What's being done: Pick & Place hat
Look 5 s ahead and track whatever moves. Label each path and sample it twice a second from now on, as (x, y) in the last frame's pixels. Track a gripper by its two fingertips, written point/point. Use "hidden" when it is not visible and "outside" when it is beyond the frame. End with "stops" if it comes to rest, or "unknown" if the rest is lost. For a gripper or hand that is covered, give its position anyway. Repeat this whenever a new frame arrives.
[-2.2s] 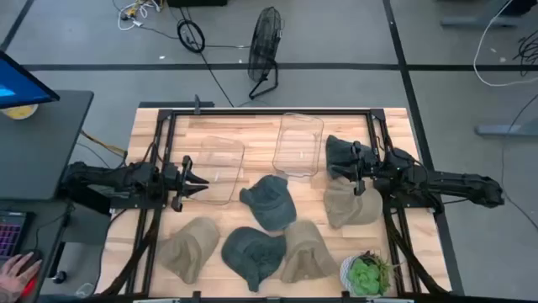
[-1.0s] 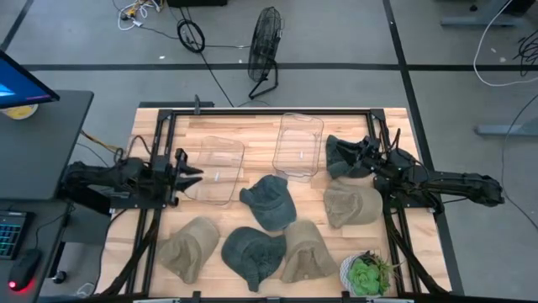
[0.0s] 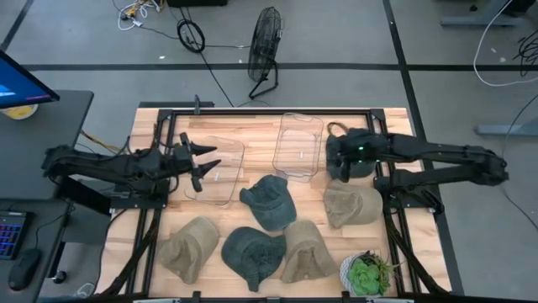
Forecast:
dark green cap: (349, 158) (349, 158) (355, 159) (362, 159) (368, 160) (332, 155) (297, 151) (302, 143) (305, 138) (295, 139) (291, 141)
robot's right gripper: (326, 162)/(330, 152) (335, 166)/(341, 156) (342, 172)/(345, 162) (344, 172)/(346, 168) (352, 159)/(352, 159) (311, 142)/(311, 142) (309, 158)/(308, 158) (319, 139)/(318, 139) (318, 148)/(318, 147) (307, 147)/(307, 147) (307, 150)/(304, 148)

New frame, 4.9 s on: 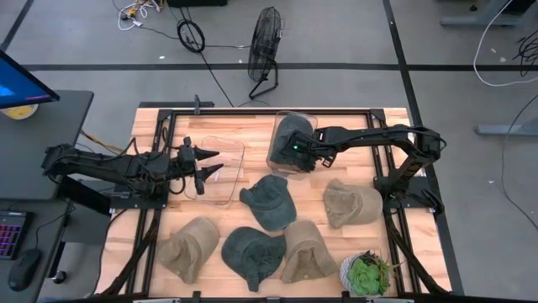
tan cap: (189, 249) (189, 249) (189, 249) (189, 249) (189, 249) (189, 249) (189, 249) (189, 249) (194, 249) (199, 250) (204, 243)
robot's left gripper: (220, 153)/(223, 164) (220, 154)/(223, 165) (220, 154)/(223, 165) (234, 165)/(236, 174) (245, 201)/(246, 212) (240, 229)/(242, 239) (230, 237)/(231, 249) (189, 246)/(197, 254) (194, 255)/(202, 261) (202, 262)/(202, 262) (209, 258)/(209, 258)
robot's right gripper: (306, 150)/(305, 148) (307, 146)/(302, 140) (301, 152)/(298, 146) (305, 167)/(304, 160) (302, 203)/(302, 194) (291, 228)/(291, 219) (283, 237)/(282, 228) stops

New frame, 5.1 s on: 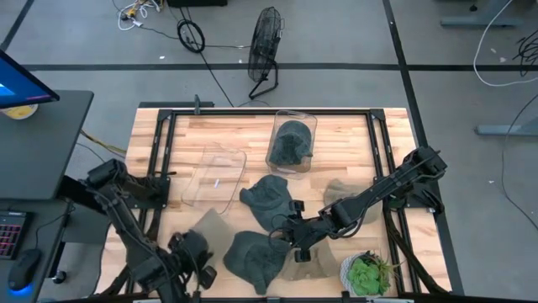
tan cap: (205, 241) (212, 192) (218, 164) (220, 166) (220, 172) (219, 175) (219, 176) (217, 176) (224, 177) (222, 178) (217, 179)
robot's left gripper: (212, 253)/(212, 253) (221, 203)/(222, 203) (226, 174)/(226, 174) (233, 177)/(234, 178) (229, 176)/(235, 181) (205, 171)/(211, 177) (193, 172)/(199, 177) (198, 177)/(201, 179) (209, 186)/(209, 186) (193, 181)/(198, 185) (207, 181)/(212, 188)

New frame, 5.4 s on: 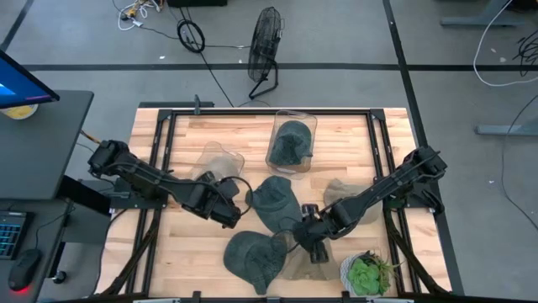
dark green cap: (256, 260) (254, 260) (252, 259) (249, 256) (244, 252) stops
tan cap: (308, 252) (306, 249) (305, 244) (295, 230) (277, 206) (274, 204) (256, 202) (227, 191) (209, 177) stops
robot's left gripper: (227, 191)/(231, 198) (227, 190)/(232, 197) (235, 195)/(239, 202) (267, 215)/(269, 224) (270, 201)/(273, 213) (263, 193)/(265, 202) (253, 197)/(253, 197) (221, 186)/(221, 187) (194, 163)/(194, 163) (210, 173)/(211, 174) (200, 173)/(204, 180)
robot's right gripper: (305, 247)/(303, 234) (310, 252)/(307, 239) (306, 248)/(306, 246) (285, 221)/(285, 221) (275, 200)/(275, 200) (269, 201)/(270, 201) (273, 211)/(273, 204) (278, 229)/(278, 217) (279, 227)/(280, 217) stops

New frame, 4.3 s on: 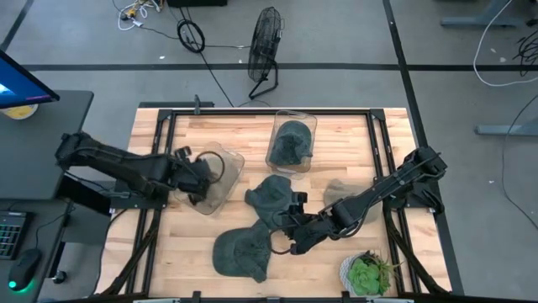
tan cap: (351, 205) (351, 205) (351, 205) (351, 205) (351, 205) (356, 206) (346, 211) (310, 235) (290, 228) (282, 222) (282, 223)
robot's left gripper: (203, 172)/(203, 173) (205, 171)/(206, 174) (203, 172)/(208, 181) (227, 173)/(232, 181) (233, 179)/(238, 188) (234, 180)/(238, 189) (237, 187)/(241, 196) (256, 211)/(257, 221) (271, 217)/(273, 227) (272, 216)/(274, 225) (272, 218)/(273, 221)
robot's right gripper: (279, 226)/(279, 215) (279, 224)/(279, 214) (280, 224)/(280, 213) (319, 204)/(321, 194) (346, 200)/(353, 194) (353, 200)/(359, 194) (348, 199)/(349, 198) (302, 229)/(302, 229) (286, 222)/(286, 221) (278, 217)/(278, 217) (273, 219)/(273, 219)

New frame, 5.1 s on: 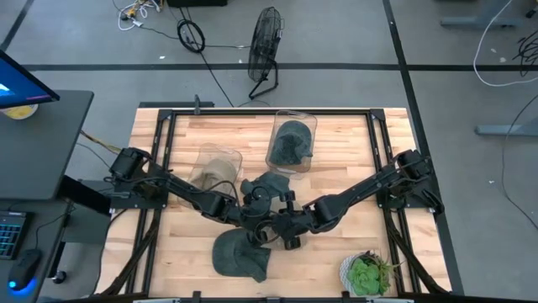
dark green cap: (268, 198) (268, 198) (268, 198) (268, 198) (268, 198) (268, 198) (268, 198) (268, 198) (265, 198) (275, 186) (286, 174)
tan cap: (282, 223) (272, 223) (238, 194) (227, 190) (215, 186) (211, 184) stops
robot's left gripper: (273, 219)/(273, 220) (269, 222)/(269, 222) (230, 190)/(230, 190) (192, 170)/(192, 171) (202, 181)/(202, 181) (198, 182)/(200, 185) (203, 175)/(207, 184) (227, 178)/(229, 186) stops
robot's right gripper: (273, 220)/(273, 219) (279, 225)/(278, 215) (282, 233)/(284, 221) (281, 228)/(283, 216) (281, 226)/(283, 214) (281, 226)/(283, 214) (280, 225)/(282, 213) (260, 204)/(263, 192) (261, 204)/(264, 194) (262, 203)/(262, 203) (283, 169)/(283, 169)

